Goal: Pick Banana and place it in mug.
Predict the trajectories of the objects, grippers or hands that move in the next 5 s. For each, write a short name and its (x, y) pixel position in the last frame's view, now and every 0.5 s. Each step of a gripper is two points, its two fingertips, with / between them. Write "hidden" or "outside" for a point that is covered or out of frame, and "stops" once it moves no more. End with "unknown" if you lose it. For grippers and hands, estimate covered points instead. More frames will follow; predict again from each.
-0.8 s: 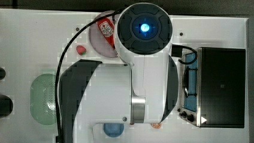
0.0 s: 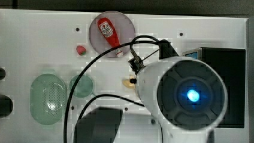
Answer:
yellow peeled toy banana: (131, 83) (131, 83) hidden hidden hidden hidden (145, 78) (129, 81) (101, 84) (85, 88) (82, 88)
gripper: (154, 93)/(137, 69) (141, 91)/(129, 75) (138, 95)/(128, 81) (137, 90)/(128, 77) (134, 92)/(127, 83) (136, 89)/(132, 83) (141, 94)/(137, 88) (140, 86)/(134, 77) (93, 93)/(86, 86) (70, 99)/(65, 92) (70, 95)/(66, 88)

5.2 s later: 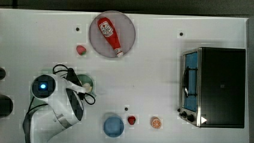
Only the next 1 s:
gripper: (74, 96)/(71, 88) (79, 97)/(71, 81) (81, 92)/(74, 75)

